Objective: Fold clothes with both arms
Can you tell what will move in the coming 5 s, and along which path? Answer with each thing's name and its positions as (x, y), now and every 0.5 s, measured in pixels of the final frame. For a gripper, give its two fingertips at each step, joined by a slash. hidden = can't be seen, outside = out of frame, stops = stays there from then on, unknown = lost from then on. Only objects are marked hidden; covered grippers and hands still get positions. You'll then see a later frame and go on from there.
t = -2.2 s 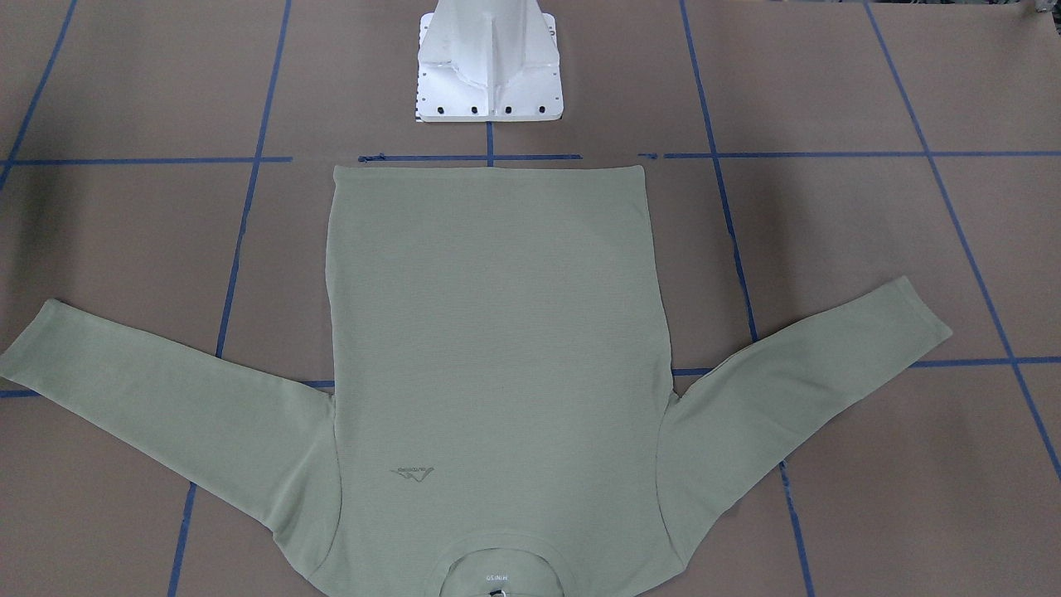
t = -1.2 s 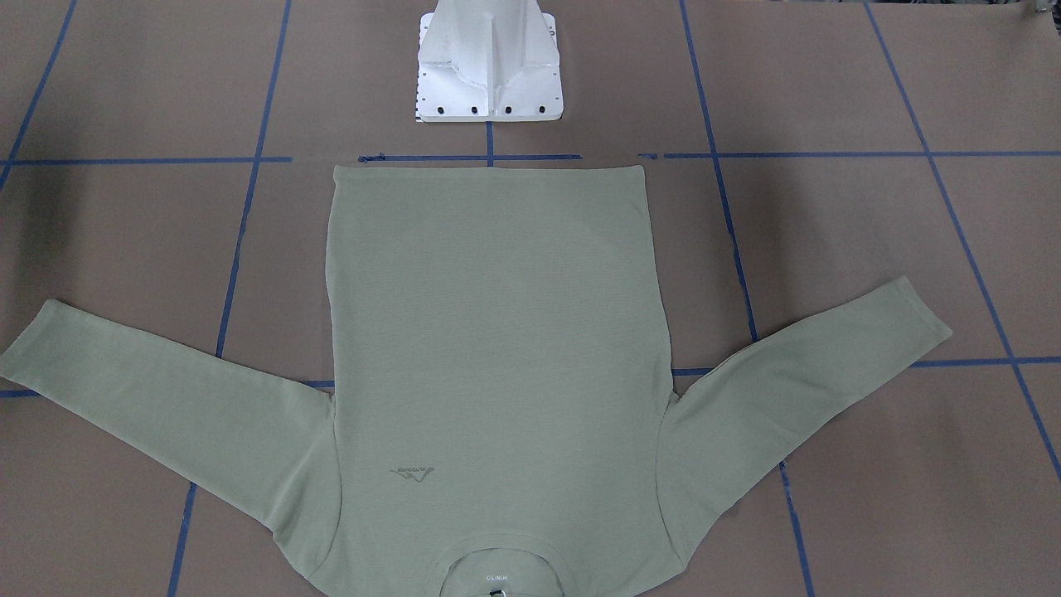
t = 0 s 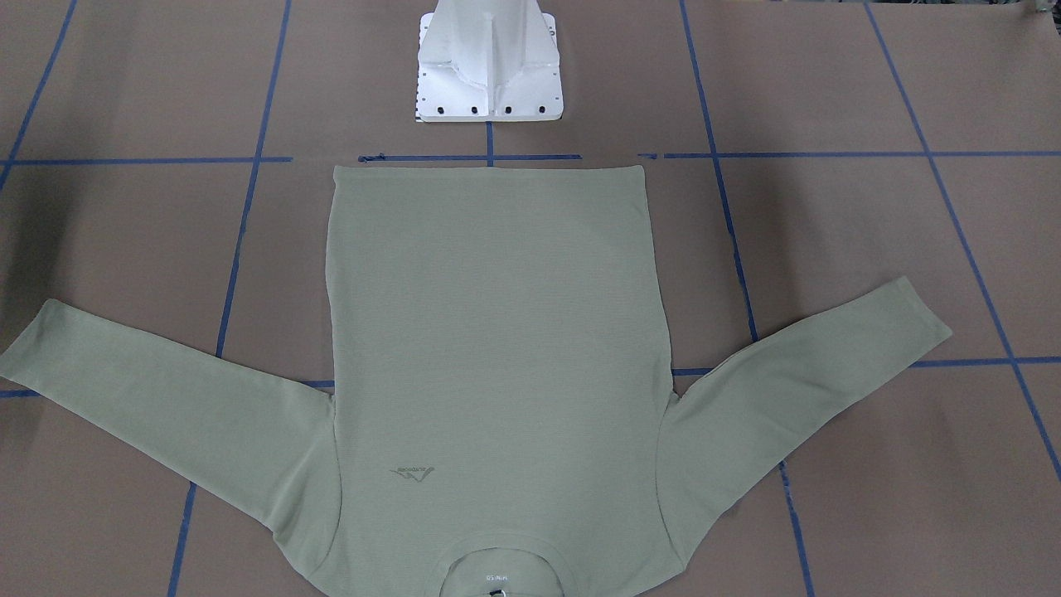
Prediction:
green long-sleeve shirt: (484, 395) (484, 395) (484, 395) (484, 395) (484, 395) (487, 395) (492, 395) (505, 395) (521, 395) (535, 395) (537, 395)
robot's right gripper: outside (18, 365)/outside (25, 364)/outside (23, 363)/outside (18, 364)/outside (8, 364)/(4, 364) (44, 353)/(42, 353) (225, 321)/(224, 321) (474, 324)/(472, 324) (614, 331)/(612, 331) (648, 326)/(646, 326)

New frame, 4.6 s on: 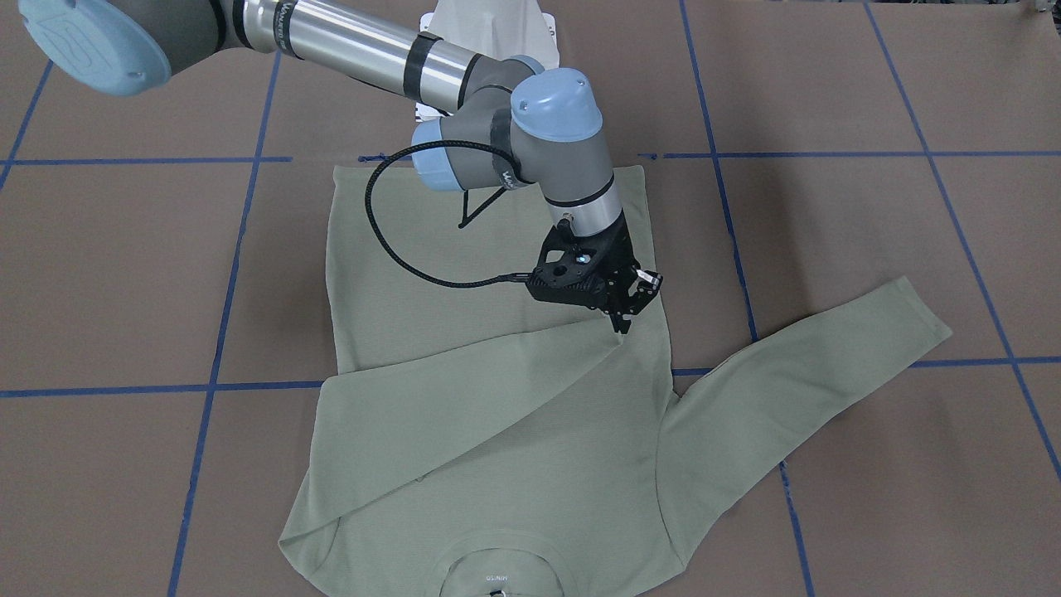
robot's left gripper: outside outside/(1058, 247) outside/(1046, 251) (1041, 285)/(991, 273) (1002, 314)/(956, 305) (977, 330)/(941, 322) (965, 332)/(932, 325) (958, 332)/(928, 326) (947, 334)/(929, 330) (942, 334)/(929, 331) (916, 325)/(915, 325)
robot's right gripper: (622, 331)/(620, 330) (649, 326)/(647, 326) (680, 331)/(655, 329) (710, 317)/(643, 312) (625, 292)/(561, 287) (574, 280)/(514, 277) (569, 280)/(510, 277) (566, 282)/(507, 278) (564, 282)/(505, 278) (563, 281)/(505, 278) (521, 273)/(464, 270)

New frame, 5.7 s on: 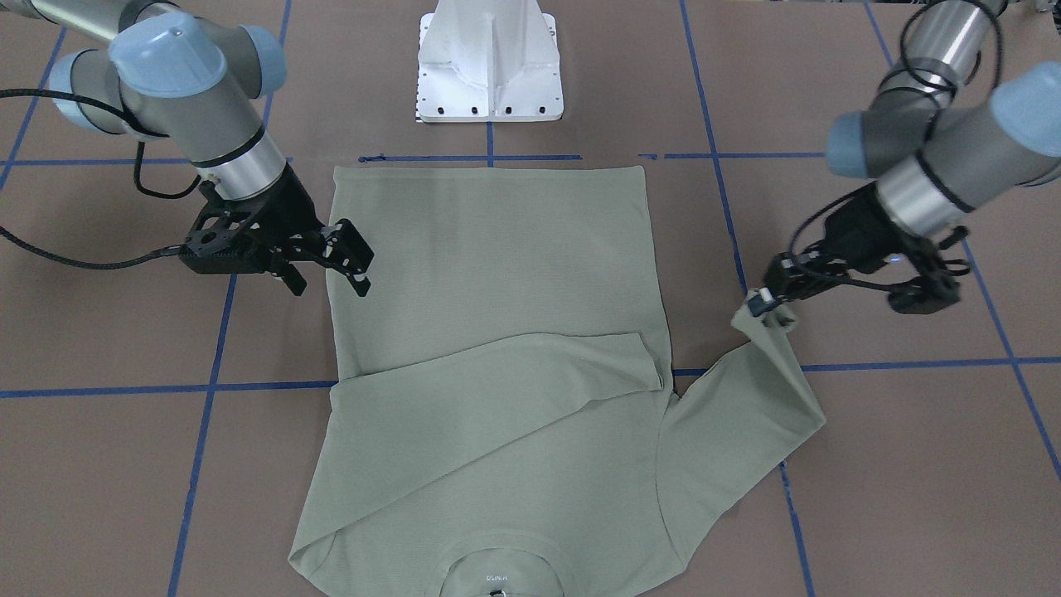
green long-sleeve shirt: (522, 395) (514, 395) (505, 395) (496, 395) stops
robot's left gripper: (752, 312)/(751, 312) (496, 332)/(495, 333) (374, 350)/(372, 350) (344, 346)/(327, 347) (351, 332)/(305, 335) (442, 309)/(403, 307) (572, 271)/(534, 265) (592, 269)/(554, 263) (594, 269)/(557, 263) (595, 270)/(558, 264) (603, 259)/(567, 257)
robot's right gripper: (363, 292)/(305, 291) (272, 293)/(214, 294) (232, 286)/(176, 288) (223, 285)/(168, 286) (226, 286)/(171, 287) (281, 263)/(233, 258) (367, 199)/(323, 190) (371, 173)/(333, 161) (362, 175)/(329, 164) (351, 175)/(341, 171) (350, 165)/(349, 165)

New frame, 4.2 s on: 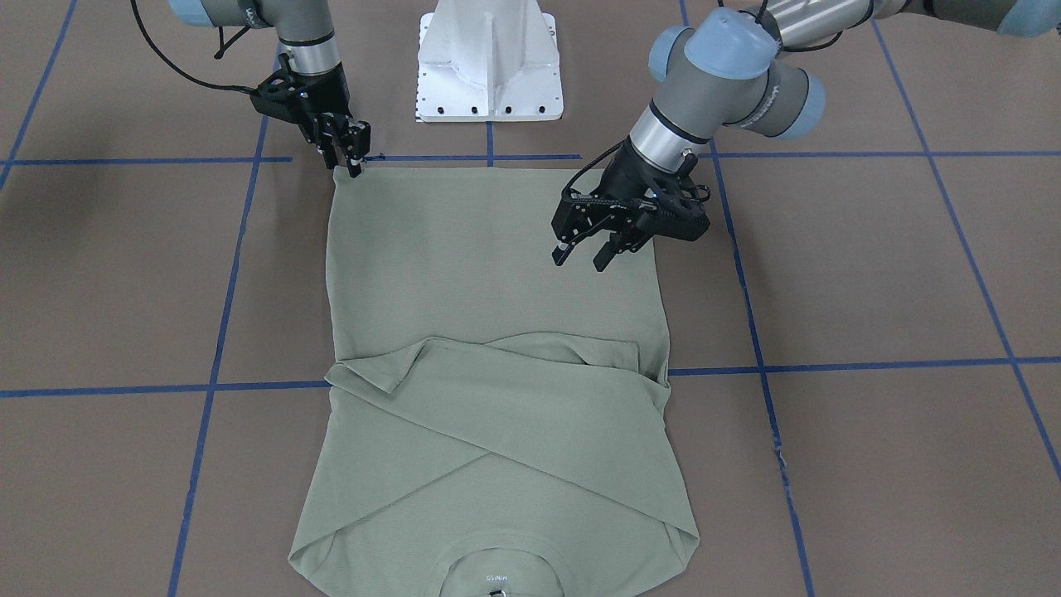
green long-sleeve shirt: (496, 395) (496, 395) (496, 395) (496, 395) (496, 395) (496, 395) (496, 395) (496, 395) (496, 387) (496, 355) (496, 333)
robot's left gripper: (595, 270)/(557, 263) (596, 270)/(558, 264) (607, 243)/(574, 242) (623, 186)/(592, 192) (647, 169)/(619, 178) (650, 167)/(624, 176) (648, 167)/(625, 175) (643, 169)/(628, 175) (629, 161)/(628, 161) (622, 107)/(621, 107) (615, 74)/(614, 74)
robot's right gripper: (358, 176)/(334, 168) (348, 173)/(345, 172) (351, 162)/(350, 162) (350, 159)/(349, 159) (351, 159)/(350, 159) (351, 159)/(350, 159) (350, 160)/(349, 159) (350, 160)/(349, 160) (349, 160)/(348, 159) (342, 128)/(341, 128) (330, 107)/(329, 107)

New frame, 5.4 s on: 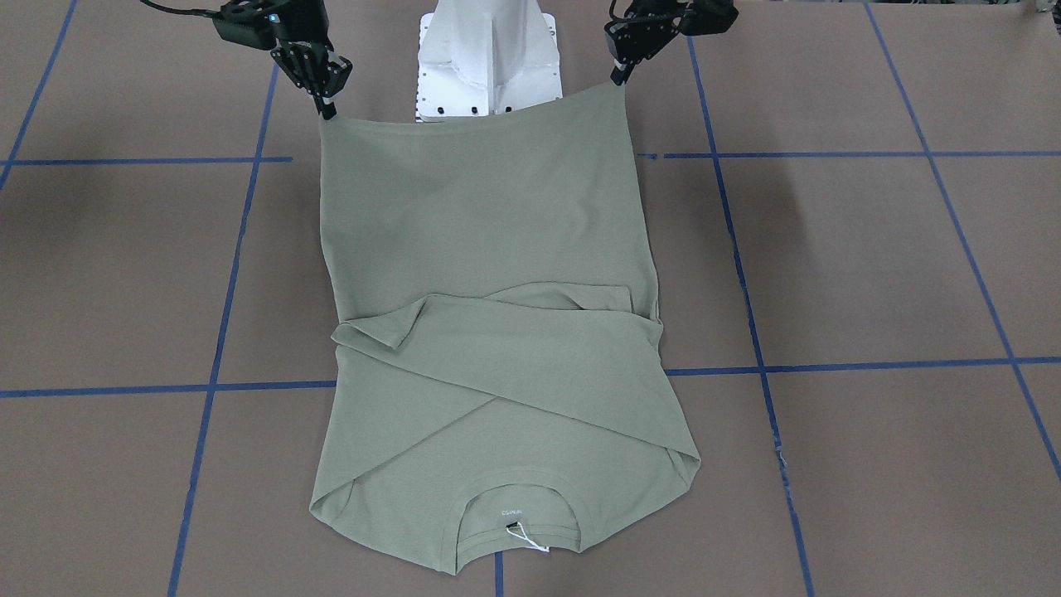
green long-sleeve shirt: (496, 333) (500, 386) (502, 401) (503, 412) (504, 418) stops
robot's left gripper: (621, 98)/(620, 98) (641, 203)/(640, 203) (680, 329)/(679, 330) (695, 411)/(694, 412) (709, 453)/(708, 453) (712, 458)/(710, 459) (721, 459)/(704, 463) (712, 451)/(692, 455) stops
robot's right gripper: (337, 129)/(336, 129) (333, 214)/(332, 214) (294, 347)/(292, 346) (300, 425)/(298, 424) (303, 477)/(302, 476) (304, 489)/(300, 487) (322, 490)/(303, 480) (328, 387)/(305, 377) (334, 338)/(312, 322) (343, 333)/(321, 314) (341, 334)/(326, 321)

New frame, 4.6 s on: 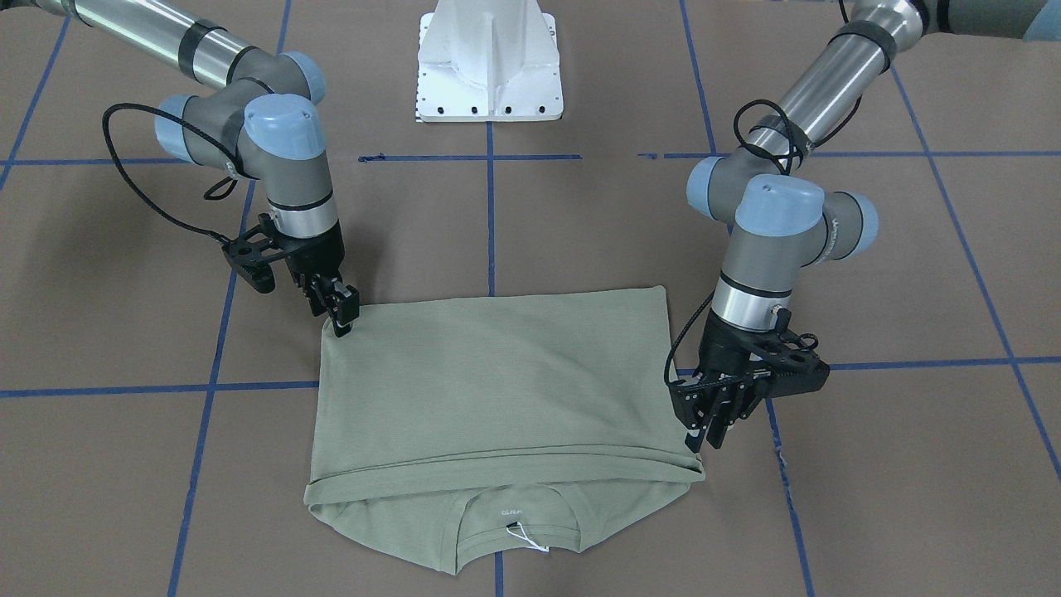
green long-sleeve shirt: (504, 421) (504, 421) (502, 418) (464, 360) (427, 302) (408, 268) (403, 255) (403, 255) (403, 255) (406, 257) (415, 263)
robot's left gripper: (712, 447)/(692, 450) (712, 447)/(692, 451) (710, 446)/(690, 450) (699, 418)/(680, 420) (644, 301)/(620, 298) (629, 209)/(593, 207) (607, 202)/(569, 206) (592, 223)/(557, 230) (596, 246)/(567, 254) (591, 251)/(580, 254) (610, 267)/(609, 267)
robot's right gripper: (343, 334)/(322, 315) (340, 333)/(328, 322) (337, 316)/(336, 316) (332, 244)/(331, 243) (332, 152)/(331, 152) (340, 96)/(338, 96) (348, 97)/(325, 84) (342, 122)/(305, 97) (345, 134)/(308, 109) (347, 135)/(310, 110) (360, 136)/(323, 112)

